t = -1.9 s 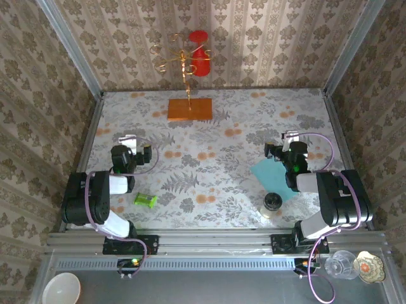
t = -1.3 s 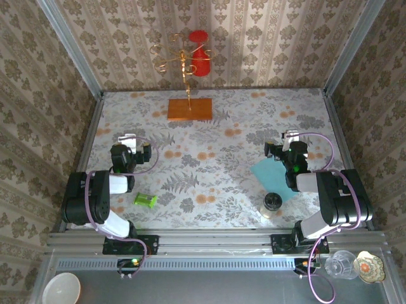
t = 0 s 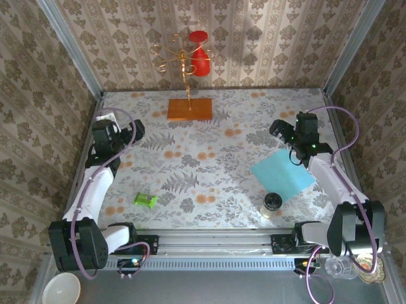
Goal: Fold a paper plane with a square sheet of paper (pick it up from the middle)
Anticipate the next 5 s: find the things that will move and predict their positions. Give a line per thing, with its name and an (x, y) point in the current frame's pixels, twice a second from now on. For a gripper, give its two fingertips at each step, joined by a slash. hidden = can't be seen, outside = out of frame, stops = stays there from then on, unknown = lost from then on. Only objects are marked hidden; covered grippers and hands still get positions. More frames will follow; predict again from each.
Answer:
light blue paper sheet: (283, 175) (274, 172) (266, 170) (250, 171) (224, 176) (212, 178) (209, 172) (206, 166) (206, 166) (204, 163) (201, 161)
robot's left gripper: (118, 132)/(138, 123) (152, 145)/(169, 138) (165, 147)/(181, 140) (165, 149)/(181, 141) (166, 152)/(179, 145) (194, 167)/(202, 164) (197, 169)/(204, 166) (192, 167)/(199, 164) (190, 162)/(195, 160) (191, 166)/(194, 164) (191, 166)/(194, 164)
robot's right gripper: (278, 126)/(297, 137) (271, 153)/(285, 165) (262, 156)/(277, 165) (222, 157)/(237, 161) (196, 164)/(209, 166) (227, 167)/(237, 171) (224, 167)/(232, 169) (216, 155)/(225, 156) (224, 165)/(230, 167) (221, 164)/(226, 166) (211, 162)/(216, 163)

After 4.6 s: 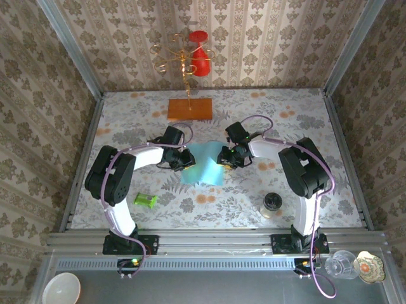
light blue paper sheet: (204, 162) (200, 161) (197, 160) (194, 160) (195, 163) (192, 145) (198, 140) (198, 140) (199, 141) (204, 150) (205, 160)
robot's left gripper: (191, 166)/(194, 164) (191, 166)/(194, 164) (187, 165)/(195, 158) (186, 164)/(197, 156) (187, 166)/(193, 162) (188, 145)/(192, 142) (194, 139)/(197, 136) (193, 141)/(195, 138) (191, 143)/(195, 138) (166, 154)/(177, 141) (166, 161)/(178, 149)
robot's right gripper: (220, 163)/(225, 165) (209, 162)/(214, 163) (208, 163)/(212, 164) (204, 162)/(208, 164) (202, 163)/(206, 165) (212, 146)/(222, 152) (203, 136)/(210, 142) (205, 139)/(208, 142) (208, 142)/(208, 142) (222, 135)/(223, 135) (204, 152)/(204, 152)

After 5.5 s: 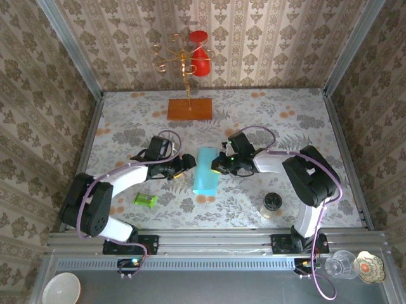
robot's left gripper: (183, 172)/(195, 165) (192, 171)/(202, 168) (196, 173)/(203, 171) (196, 174)/(201, 172) (196, 174)/(203, 173) (196, 174)/(204, 174) (195, 175)/(204, 174) (195, 175)/(203, 175) (195, 175)/(203, 175) (193, 172)/(202, 171) (206, 162)/(209, 161)
robot's right gripper: (212, 168)/(212, 168) (214, 170)/(214, 171) (214, 170)/(215, 171) (223, 162)/(226, 164) (227, 162)/(230, 164) (227, 164)/(230, 165) (221, 169)/(224, 170) (213, 172)/(215, 172) stops

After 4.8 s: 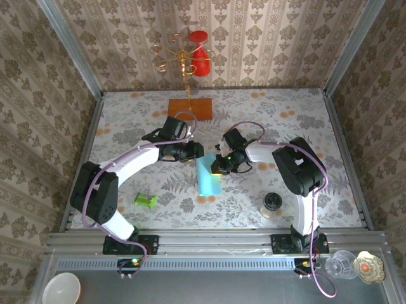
robot's left gripper: (198, 156)/(204, 154) (208, 169)/(209, 168) (208, 174)/(209, 174) (199, 178)/(199, 178) (202, 166)/(202, 166) (201, 172)/(202, 171) (192, 166)/(193, 165) (202, 166)/(203, 165) (190, 160)/(191, 159) (204, 161)/(205, 161) (188, 148)/(189, 148)

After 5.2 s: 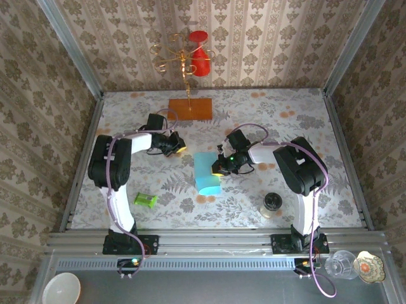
light blue paper sheet: (207, 173) (208, 172) (209, 172) (209, 172) (209, 172) (209, 172) (209, 172) (209, 169) (210, 165) stops
robot's left gripper: (186, 147)/(186, 147) (208, 172)/(208, 171) (204, 179)/(204, 179) (193, 182)/(194, 182) (204, 182)/(205, 181) (195, 194)/(196, 194) (206, 179)/(206, 178) (199, 191)/(199, 191) (191, 168)/(197, 165) (201, 160)/(207, 157) (201, 164)/(207, 161)
robot's right gripper: (215, 174)/(215, 174) (216, 173)/(217, 173) (217, 173)/(217, 174) (217, 173)/(217, 174) (217, 174)/(217, 174) (217, 174)/(217, 174) (217, 174)/(217, 174) (215, 171)/(216, 171) (217, 160)/(224, 162) (229, 173)/(239, 177) (224, 175)/(232, 179)

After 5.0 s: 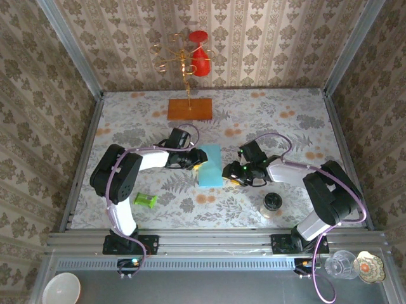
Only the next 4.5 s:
robot's right gripper: (224, 175)/(232, 179) (221, 180)/(228, 183) (219, 180)/(223, 182) (220, 179)/(221, 180) (224, 184)/(225, 184) (222, 182)/(222, 182) (210, 176)/(211, 176) stops

